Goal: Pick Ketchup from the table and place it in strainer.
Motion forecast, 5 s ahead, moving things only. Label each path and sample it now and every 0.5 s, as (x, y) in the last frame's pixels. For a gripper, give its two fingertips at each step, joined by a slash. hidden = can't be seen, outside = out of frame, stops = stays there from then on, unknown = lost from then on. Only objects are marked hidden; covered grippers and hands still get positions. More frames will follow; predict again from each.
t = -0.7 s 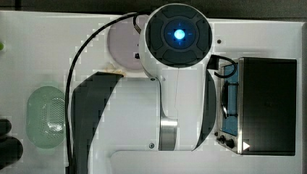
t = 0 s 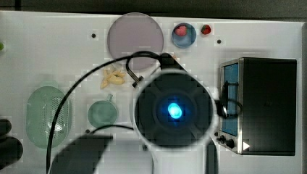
red ketchup bottle: hidden hidden hidden (148, 98) (148, 98) (149, 98) hidden hidden (52, 122) (46, 122) (48, 119)
gripper: (172, 116)/(147, 90) (159, 100)/(135, 91) (159, 99)/(136, 100) (158, 90)/(137, 93) (155, 104)/(138, 106) (154, 99)/(140, 101) (149, 90)/(131, 93) (112, 89)/(92, 91) (69, 115)/(51, 115) (44, 124)/(23, 122) (59, 121)/(36, 117)

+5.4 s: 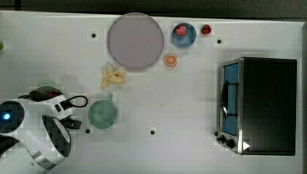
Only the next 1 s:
gripper: (74, 123)/(51, 116) (114, 104)/(90, 88) (182, 116)/(164, 89)

